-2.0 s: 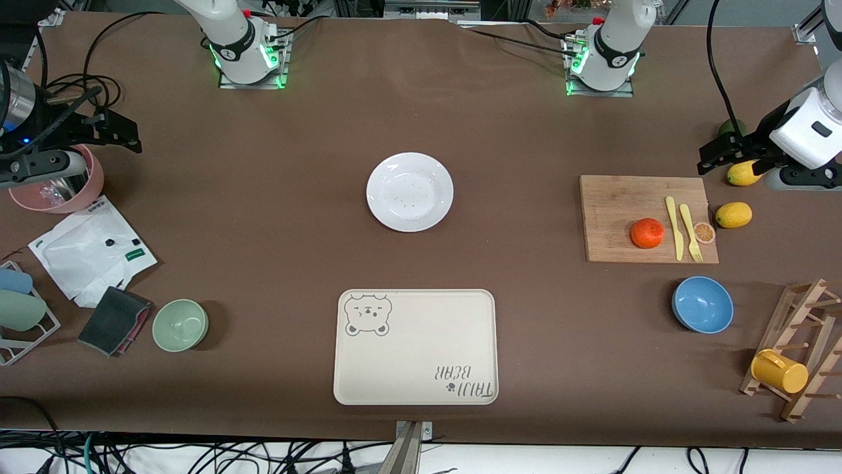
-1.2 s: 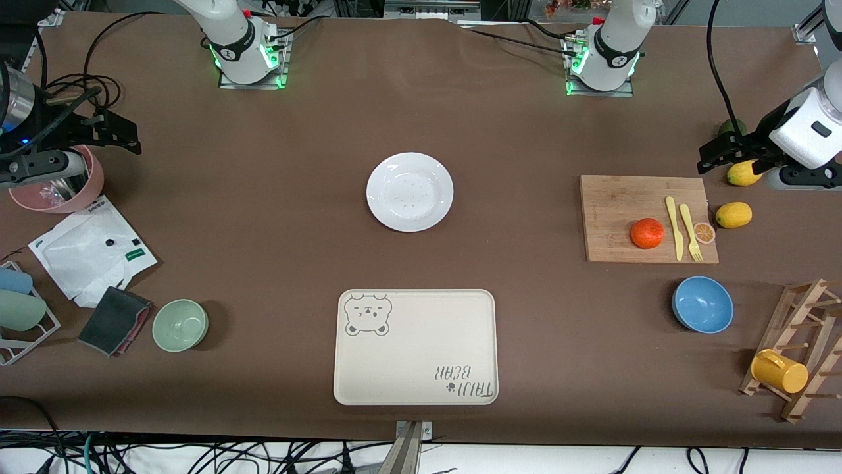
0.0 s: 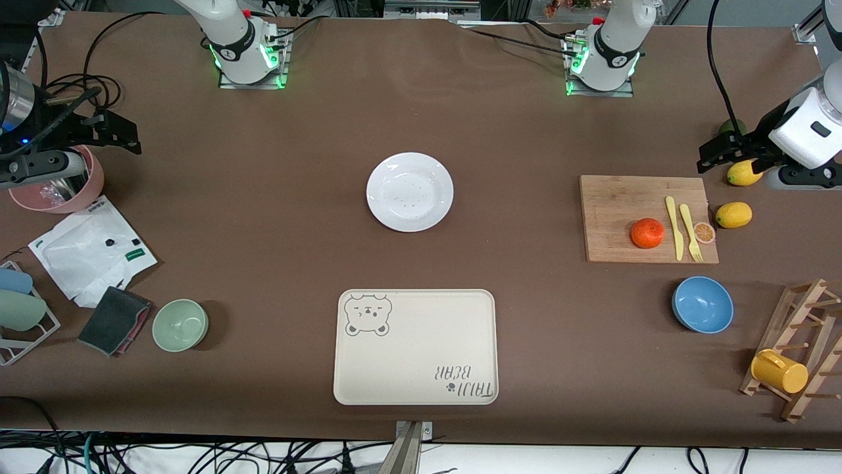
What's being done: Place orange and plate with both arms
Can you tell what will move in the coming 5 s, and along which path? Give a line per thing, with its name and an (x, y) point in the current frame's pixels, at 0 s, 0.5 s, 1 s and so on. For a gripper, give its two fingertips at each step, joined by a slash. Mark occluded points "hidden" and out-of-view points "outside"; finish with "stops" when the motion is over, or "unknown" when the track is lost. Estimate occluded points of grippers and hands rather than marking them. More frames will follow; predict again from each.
orange: (647, 233) (647, 233) (647, 233) (647, 233) (647, 233) (647, 233) (647, 233) (647, 233) (647, 233) (642, 233) (604, 232)
robot's left gripper: (700, 168)/(751, 169) (700, 168)/(750, 168) (694, 166)/(742, 167) (688, 202)/(733, 201) (657, 230)/(697, 231) (643, 235)/(682, 238) (634, 235)/(670, 238) (627, 231)/(662, 235) (625, 230)/(657, 233) (626, 232)/(655, 235) (582, 232)/(613, 236)

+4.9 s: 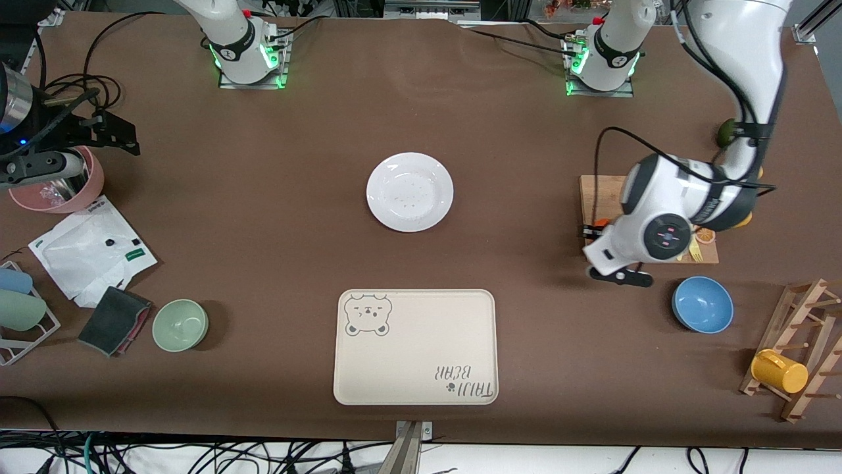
orange: (604, 232) hidden hidden (457, 207) (429, 202) (409, 199) stops
robot's left gripper: (590, 233)/(621, 238) (530, 227)/(560, 227) (532, 230)/(563, 230) (470, 209)/(500, 209) (397, 189)/(425, 185) (392, 195)/(419, 190) (390, 197)/(424, 191) (441, 203)/(479, 190) (498, 219)/(541, 209) (591, 211)/(640, 209) (659, 209)/(708, 201)
robot's right gripper: (81, 160)/(135, 150) (80, 160)/(134, 151) (79, 160)/(133, 151) (79, 161)/(133, 151) (79, 161)/(133, 151) (79, 161)/(133, 151) (79, 161)/(133, 152) (75, 161)/(129, 152) (73, 161)/(127, 153) (77, 162)/(130, 153) (136, 167)/(184, 151)

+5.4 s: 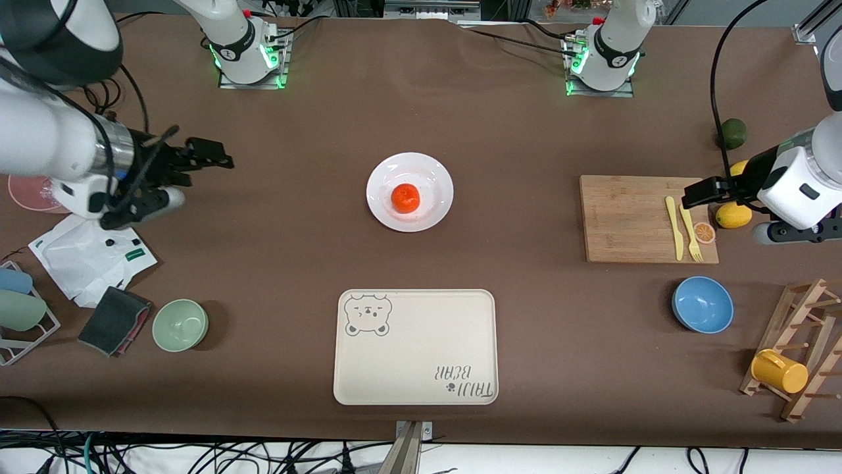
orange: (405, 199) (405, 199) (405, 199) (405, 199) (405, 199) (405, 199) (405, 199) (405, 199) (407, 199) (409, 206) (412, 215)
white plate: (409, 192) (409, 192) (409, 192) (409, 192) (409, 192) (409, 192) (409, 192) (409, 192) (411, 192) (413, 199) (416, 209)
robot's left gripper: (684, 203)/(734, 199) (687, 202)/(736, 201) (686, 183)/(735, 183) (682, 180)/(731, 180) stops
robot's right gripper: (191, 180)/(230, 164) (262, 203)/(291, 192) (315, 196)/(340, 190) (340, 185)/(360, 177) (344, 189)/(362, 182) (357, 188)/(376, 181) (361, 189)/(378, 183) (369, 189)/(381, 184) (373, 188)/(379, 185) (377, 187)/(378, 187) (380, 199)/(381, 199)

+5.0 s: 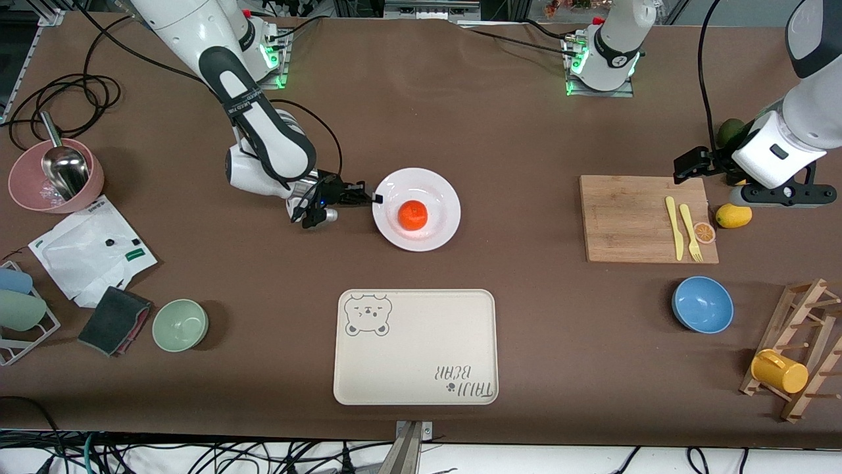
orange: (412, 216) (417, 261) (422, 304) (420, 328) (418, 349) stops
white plate: (416, 209) (423, 254) (429, 297) (427, 320) (426, 341) stops
robot's right gripper: (380, 200)/(381, 200) (384, 235)/(385, 234) (392, 281)/(393, 281) (389, 317)/(390, 318) (392, 318)/(394, 319) (388, 313)/(396, 316) (372, 303)/(384, 303) (343, 262)/(366, 257) (280, 216)/(311, 205) (190, 180)/(232, 167) (139, 157)/(190, 146)

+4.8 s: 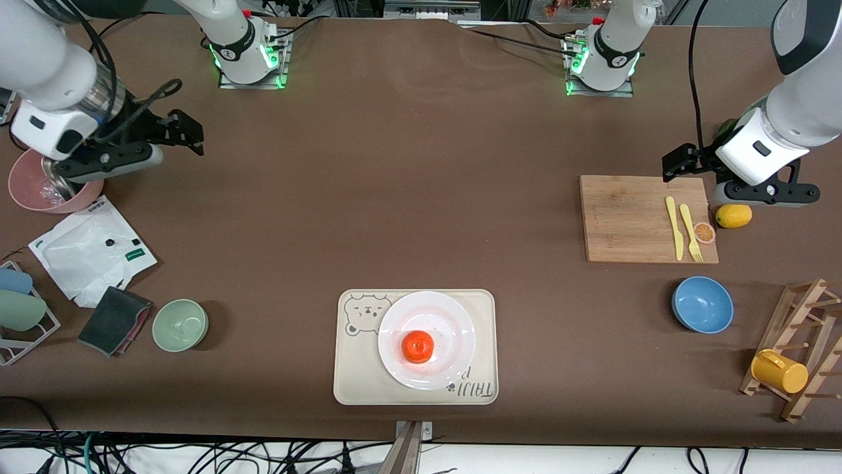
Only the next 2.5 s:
robot's left gripper: (666, 177)/(715, 180) (684, 188)/(735, 190) (685, 189)/(737, 191) (684, 182)/(736, 184) (682, 174)/(734, 176) (682, 174)/(734, 176)
robot's right gripper: (148, 162)/(198, 151) (132, 159)/(184, 149) (127, 161)/(178, 151) stops

